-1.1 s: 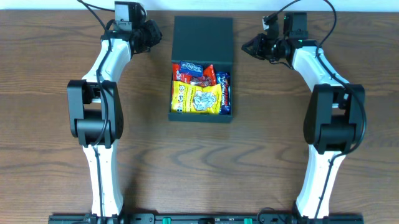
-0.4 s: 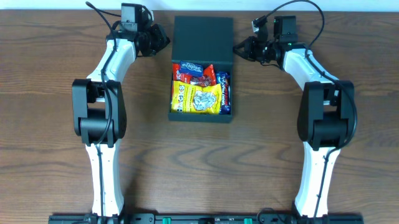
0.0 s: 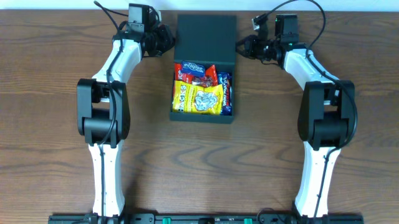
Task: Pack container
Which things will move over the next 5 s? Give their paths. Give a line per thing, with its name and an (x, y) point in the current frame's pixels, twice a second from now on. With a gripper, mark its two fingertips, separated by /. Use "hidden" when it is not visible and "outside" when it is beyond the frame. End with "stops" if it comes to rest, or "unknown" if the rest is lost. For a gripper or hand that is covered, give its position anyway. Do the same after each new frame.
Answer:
dark green box with hinged lid: (204, 69) (204, 62) (204, 75) (203, 92) stops
left gripper: (175, 42)/(175, 40) (174, 31)/(174, 29) (169, 32)/(170, 30) (164, 39)/(165, 37) (164, 54)/(164, 51) (161, 93)/(161, 92) (141, 173)/(140, 175) (154, 191)/(150, 197) (160, 196)/(153, 214) (156, 176)/(147, 198) (143, 147)/(139, 169)
right gripper: (236, 50)/(236, 44) (237, 46)/(239, 35) (240, 50)/(241, 42) (244, 54)/(244, 51) (260, 48)/(260, 46) (270, 84)/(271, 83) (264, 171)/(267, 175) (252, 201)/(262, 214) (249, 202)/(262, 220) stops

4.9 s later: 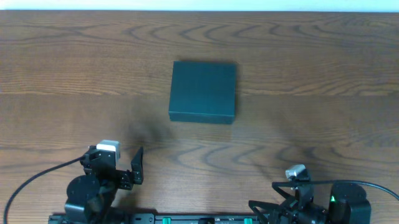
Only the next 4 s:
right gripper: (249, 202)/(262, 220) (249, 202)/(262, 220) (249, 202)/(262, 220) (249, 202)/(262, 220) (250, 195)/(262, 212) (253, 175)/(263, 194) (256, 156)/(264, 176) (256, 152)/(264, 172) (256, 152)/(264, 172)

